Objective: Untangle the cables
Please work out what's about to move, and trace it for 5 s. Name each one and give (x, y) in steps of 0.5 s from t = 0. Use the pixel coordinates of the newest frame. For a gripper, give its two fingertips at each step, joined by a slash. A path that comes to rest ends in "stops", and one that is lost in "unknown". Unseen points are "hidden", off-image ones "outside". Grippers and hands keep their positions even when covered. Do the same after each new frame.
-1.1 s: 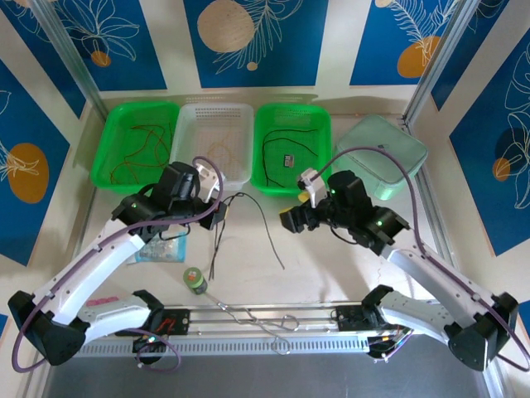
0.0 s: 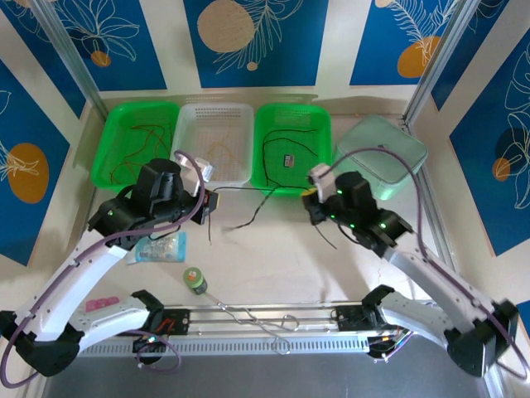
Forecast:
black cable: (286, 199) (342, 192) (379, 196) (397, 182) (356, 128) (322, 112) (301, 130) (286, 152) stops
black cable: (234, 201) (209, 184) (166, 178) (156, 179) (177, 185) (188, 192) (191, 195) (191, 196) (193, 188) (202, 171) (244, 125)
robot's left gripper: (216, 195)/(217, 195) (178, 183)/(179, 183) (125, 194)/(125, 194) (123, 190)/(123, 190) (143, 194)/(143, 194) (152, 196)/(152, 195) (151, 196)/(151, 196) (156, 195)/(156, 195) (160, 188)/(160, 188) (187, 170)/(187, 170) (231, 103)/(231, 103)
robot's right gripper: (305, 194)/(305, 194) (384, 196)/(384, 197) (427, 201)/(427, 202) (427, 178)/(428, 179) (376, 113)/(377, 113) (347, 88)/(347, 88) (309, 115)/(310, 115) (293, 161)/(294, 162) (287, 148)/(310, 150) (316, 148)/(346, 152) (358, 164)/(391, 173)

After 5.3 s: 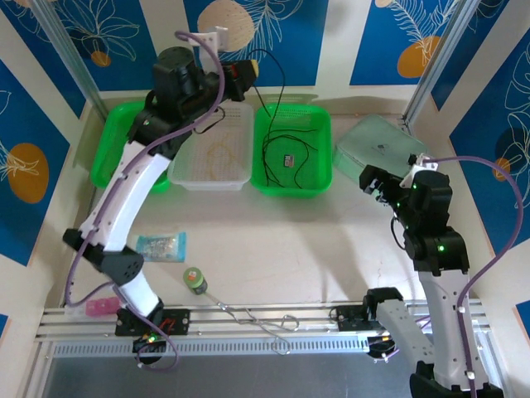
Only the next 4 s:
black cable: (270, 97) (287, 120) (301, 159) (301, 164) stops
robot's left gripper: (255, 64)/(256, 64) (277, 92)/(277, 92) (283, 154)/(283, 154) (278, 158)/(289, 162) (259, 120)/(287, 129) (180, 162)/(212, 167) (150, 191)/(181, 193) (144, 197)/(175, 198) (150, 193)/(179, 192)
robot's right gripper: (371, 169)/(403, 181) (375, 171)/(407, 184) (376, 175)/(407, 188) (373, 175)/(404, 188) (373, 173)/(404, 186) (350, 193)/(377, 201) (348, 192)/(376, 196) (335, 192)/(362, 191) (337, 184)/(365, 183)

